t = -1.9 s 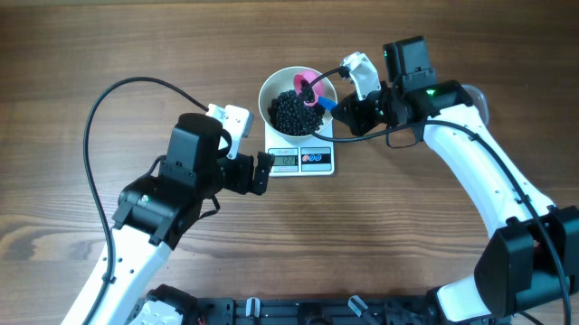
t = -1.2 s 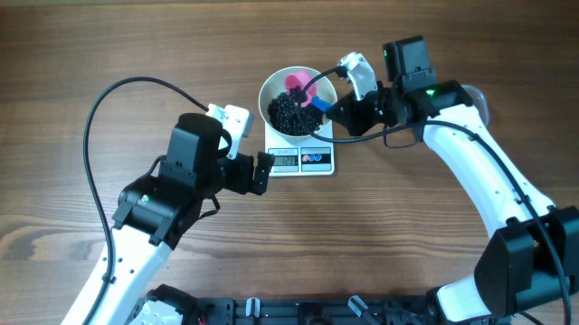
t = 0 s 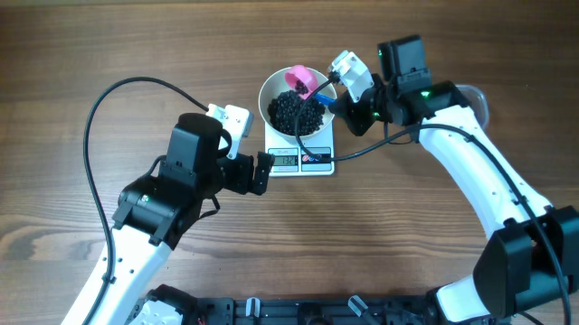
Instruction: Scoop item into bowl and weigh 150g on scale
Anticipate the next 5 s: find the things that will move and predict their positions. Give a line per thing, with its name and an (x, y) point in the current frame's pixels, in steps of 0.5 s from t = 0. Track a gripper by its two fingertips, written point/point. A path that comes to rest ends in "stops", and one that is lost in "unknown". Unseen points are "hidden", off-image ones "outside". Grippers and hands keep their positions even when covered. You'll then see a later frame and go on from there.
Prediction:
pink scoop with blue handle: (308, 87) (311, 88) (335, 73) (446, 47) (476, 101) (455, 111) (441, 117) (438, 118) (439, 116) (444, 104) (443, 76)
robot's right gripper: (332, 107)/(334, 105) (333, 108)/(335, 106) (324, 107)/(325, 105) (453, 82)/(456, 81) (480, 121)/(483, 121) (462, 136)/(465, 135) (442, 141)/(445, 141) (443, 141)/(445, 141) (449, 141)/(451, 141) (466, 136)/(467, 137) (457, 110)/(457, 111)

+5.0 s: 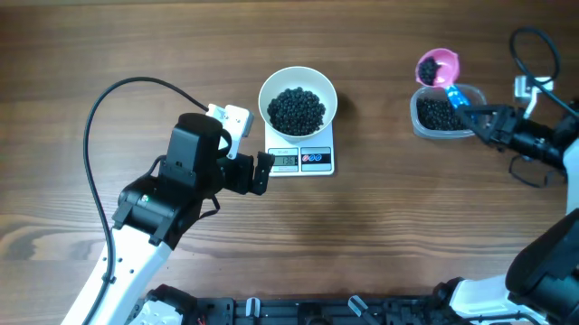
pink scoop with blue handle: (443, 76) (324, 76) (316, 82) (309, 88) (310, 88) (310, 87) (308, 88) (309, 90) (312, 92) stops
robot's right gripper: (457, 110)/(457, 111) (351, 102)/(352, 102) (327, 113)/(329, 112) (329, 114)/(331, 113) (331, 113)/(333, 112) (330, 112)/(332, 111) (328, 113)/(329, 112) (328, 113)/(330, 112) (331, 116)/(333, 115) stops

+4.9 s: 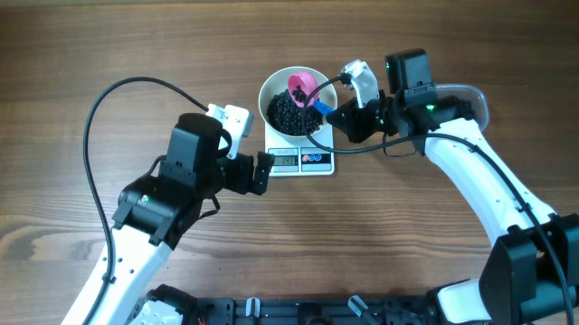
pink scoop with blue handle: (308, 94) (309, 97) (309, 95) (309, 95) (307, 95) (305, 94) (306, 94) (308, 93) (309, 93) (358, 99) (418, 107)
robot's right gripper: (330, 118)/(332, 117) (330, 120)/(332, 119) (329, 120)/(331, 119) (331, 119)/(333, 118) (332, 118)/(334, 117) (328, 118)/(329, 117) (328, 117)/(330, 116) (333, 116)/(335, 115) (330, 117)/(332, 115) (377, 79)/(379, 78) (469, 113)/(471, 114)

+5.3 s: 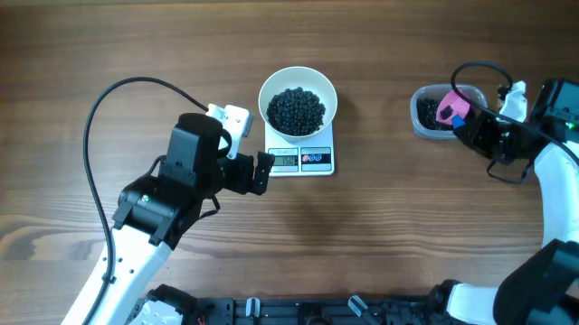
robot's right gripper: (457, 132)/(459, 133) (452, 124)/(468, 135) (458, 122)/(493, 144) (466, 110)/(503, 132) (466, 110)/(503, 132) (483, 102)/(530, 120) (450, 144)/(502, 149) (432, 160)/(484, 157) (428, 160)/(478, 161) (423, 164)/(472, 165) (418, 165)/(468, 164)

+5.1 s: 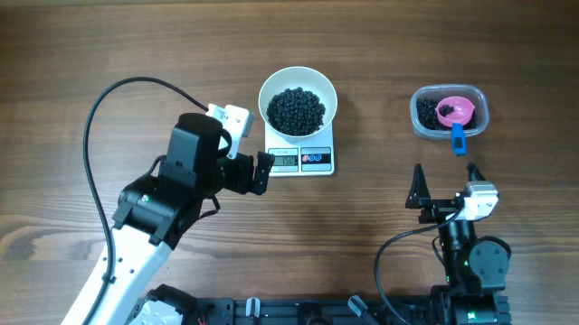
robot's left gripper: (228, 143)/(273, 158) (228, 143)/(273, 158) (228, 143)/(273, 158) (228, 143)/(273, 158) (228, 143)/(273, 158) (228, 143)/(273, 158) (228, 143)/(273, 158) (228, 144)/(273, 160) (229, 138)/(274, 154) (182, 121)/(234, 126) (170, 130)/(219, 131)

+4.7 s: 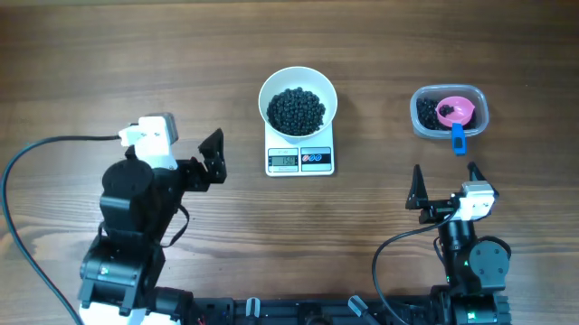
robot's left gripper: (169, 132)/(220, 132) (153, 135)/(203, 135) (154, 150)/(201, 151) (154, 156)/(201, 159) (153, 162)/(200, 166) (162, 171)/(207, 172) (161, 171)/(209, 176) (151, 172)/(200, 173) stops

